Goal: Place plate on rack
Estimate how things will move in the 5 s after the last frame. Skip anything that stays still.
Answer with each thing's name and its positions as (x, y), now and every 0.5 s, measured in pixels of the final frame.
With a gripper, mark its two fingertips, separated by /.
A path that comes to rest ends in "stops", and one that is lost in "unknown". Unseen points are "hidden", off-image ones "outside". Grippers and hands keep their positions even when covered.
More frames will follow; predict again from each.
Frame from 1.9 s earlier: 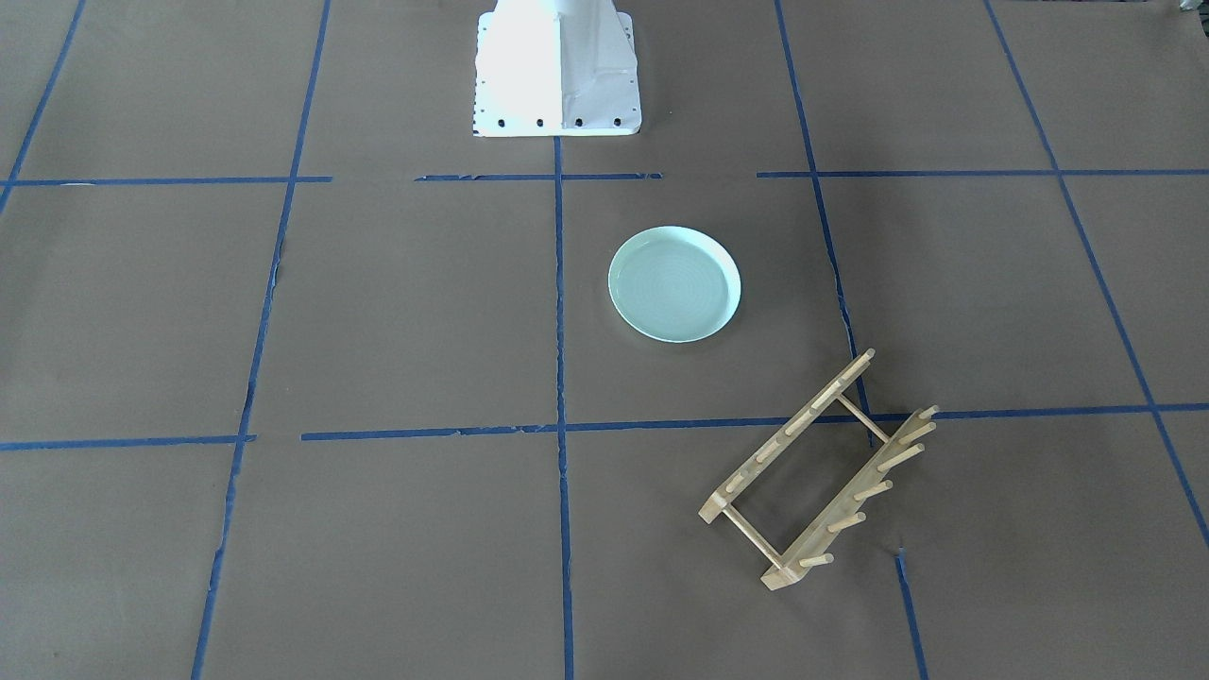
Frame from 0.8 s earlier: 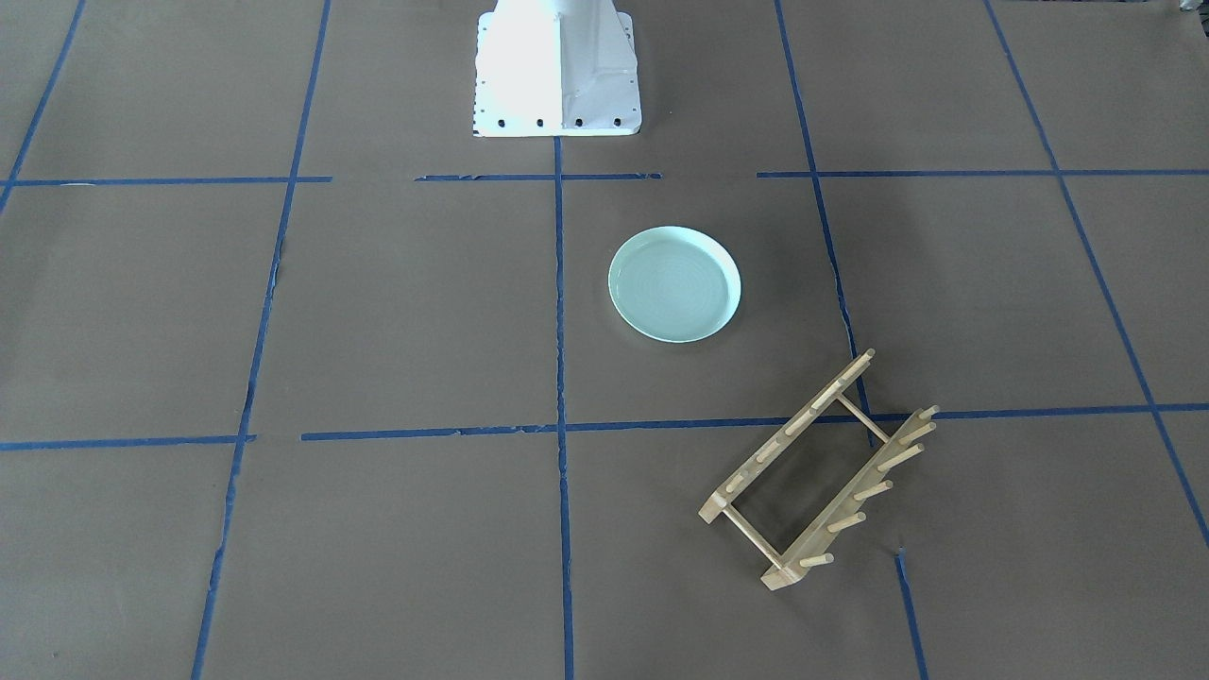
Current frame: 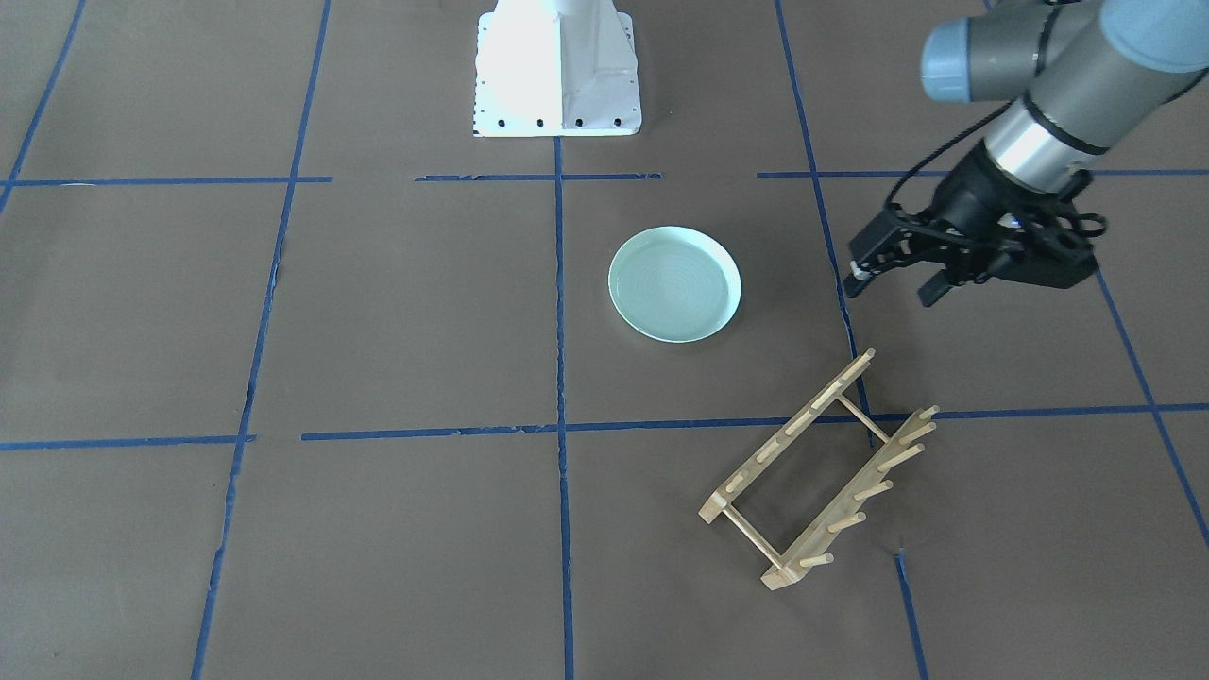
pale green plate: (674, 283) (674, 283) (674, 283) (674, 283) (674, 280) (672, 273) (671, 266) (653, 259) (660, 280) (704, 334) (748, 389)
robot's left gripper: (931, 303)/(860, 293) (759, 273)/(686, 284) (672, 282)/(607, 305) (636, 287)/(584, 310) (624, 287)/(591, 301) (625, 284)/(598, 295) (618, 288)/(613, 290) (594, 271)/(592, 272) (557, 260)/(554, 261) (609, 291)/(607, 290) (747, 394)/(746, 394)

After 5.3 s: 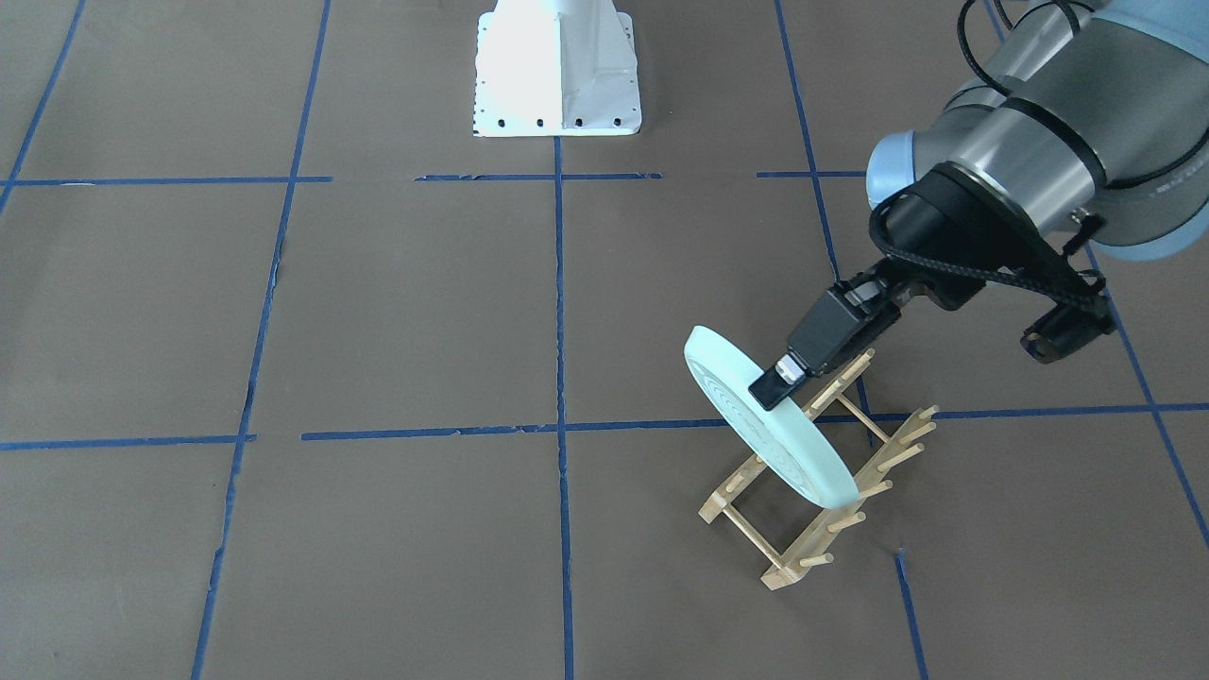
pale green plate: (771, 417) (837, 484) (849, 501) (855, 514) (832, 508) (810, 503) stops
robot's left gripper: (800, 433)/(799, 433) (841, 476)/(841, 476) (860, 505)/(859, 505) (842, 506)/(841, 506) (808, 488)/(807, 488) (813, 484)/(809, 486) (855, 434)/(826, 440) (1001, 375)/(940, 381) outside/(1184, 296) outside outside

